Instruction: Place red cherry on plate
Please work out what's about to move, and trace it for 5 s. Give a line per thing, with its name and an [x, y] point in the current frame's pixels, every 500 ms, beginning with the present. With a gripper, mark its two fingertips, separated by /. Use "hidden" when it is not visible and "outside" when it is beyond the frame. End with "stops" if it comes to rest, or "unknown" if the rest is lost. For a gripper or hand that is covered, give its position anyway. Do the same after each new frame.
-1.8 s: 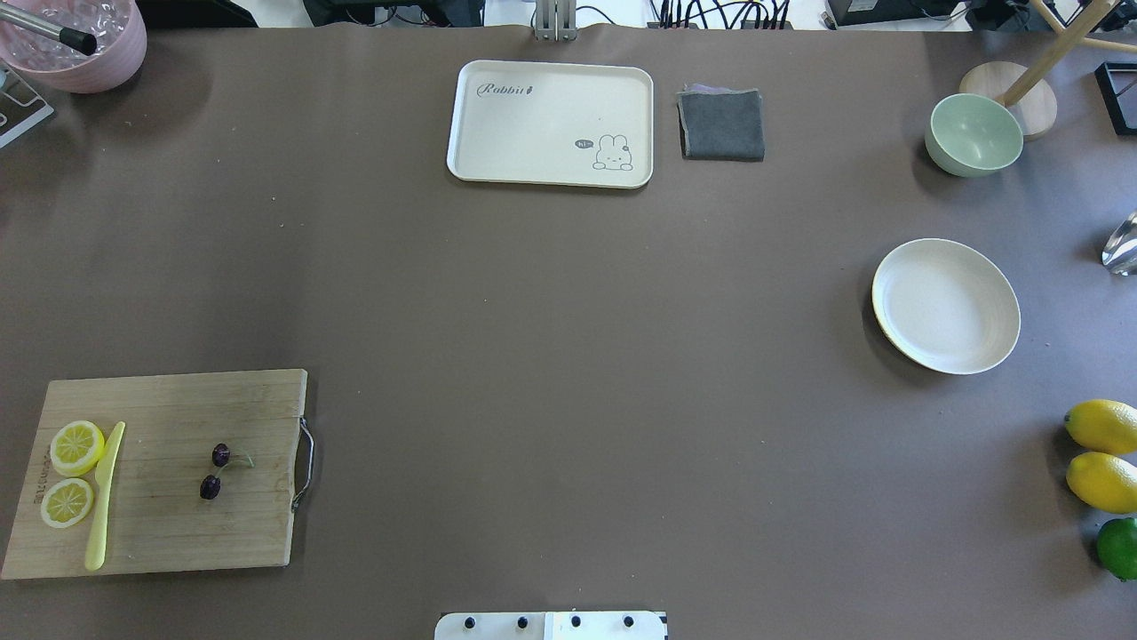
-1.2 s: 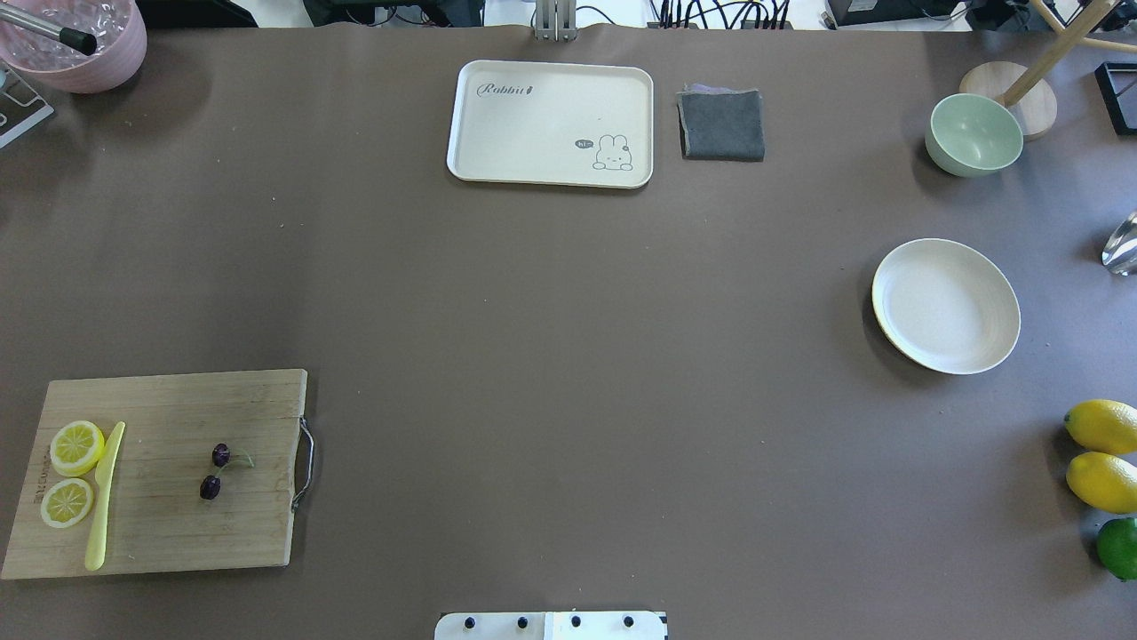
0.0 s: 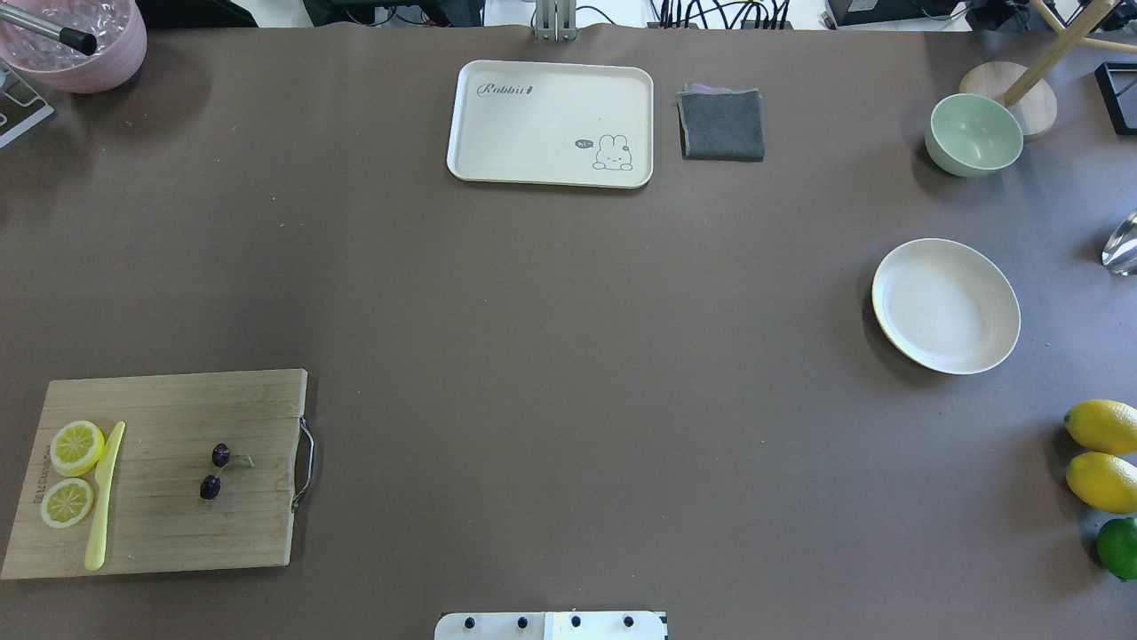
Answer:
round white plate: [945, 306] [945, 306] [945, 306] [945, 306] [942, 307] [931, 308] [802, 316] [673, 324] [570, 360] [526, 391] [526, 393]
robot's left gripper: outside outside outside outside outside outside outside outside [29, 293]/[95, 292] [140, 381]/[207, 378] [175, 438]/[237, 440]
robot's right gripper: outside outside [1073, 266]/[1129, 255] [1011, 284]/[1059, 275] [985, 297]/[1027, 288] [990, 297]/[999, 295] [935, 272]/[938, 272] [768, 301]/[771, 301] [622, 369]/[625, 369] [583, 390]/[613, 395] [582, 358]/[644, 371]

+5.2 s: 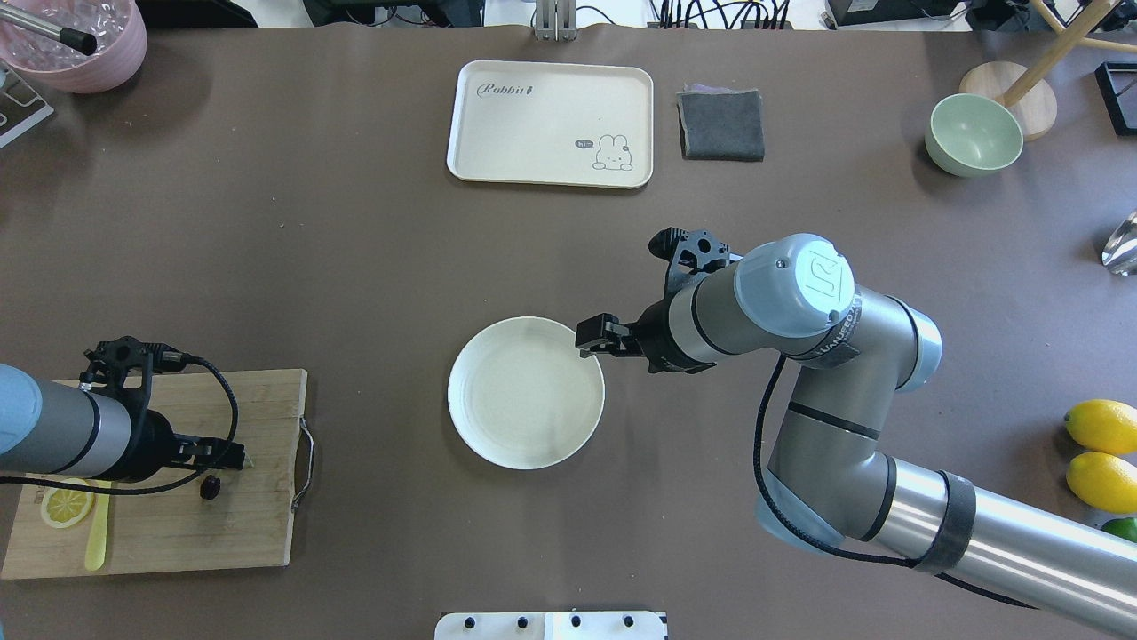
pair of dark red cherries: [217, 471] [218, 466] [221, 459] [259, 420] [419, 386] [521, 397] [533, 395] [528, 384] stops
robot's left gripper: [182, 455]/[240, 458] [193, 460]/[231, 463] [215, 449]/[220, 450] [251, 413]/[255, 413] [411, 378]/[415, 377] [523, 396]/[527, 396] [526, 395]/[530, 395] [486, 374]/[525, 369] [271, 280]/[345, 286] outside/[5, 229] outside
robot's right gripper: [586, 351]/[649, 364] [595, 346]/[657, 360] [600, 339]/[662, 355] [700, 282]/[761, 305] [835, 250]/[893, 268] [933, 252]/[988, 265] [960, 258]/[1014, 271] [976, 253]/[1030, 267] [1031, 233]/[1088, 244] outside outside

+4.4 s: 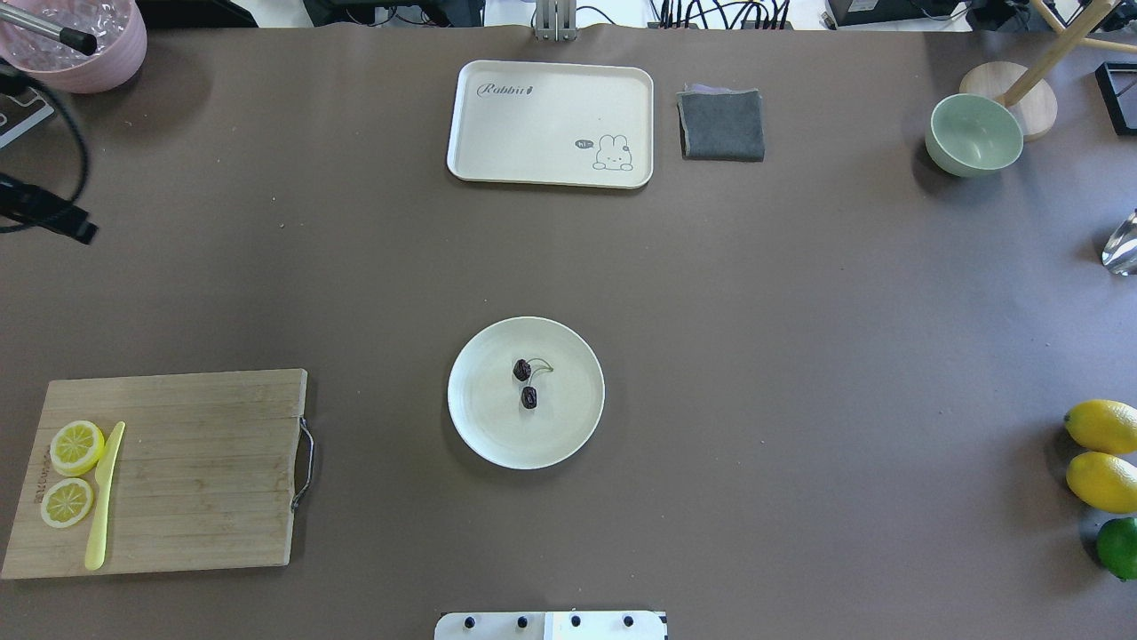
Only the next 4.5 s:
robot's left gripper: [9, 209]/[81, 235] outside outside outside outside outside outside outside stops

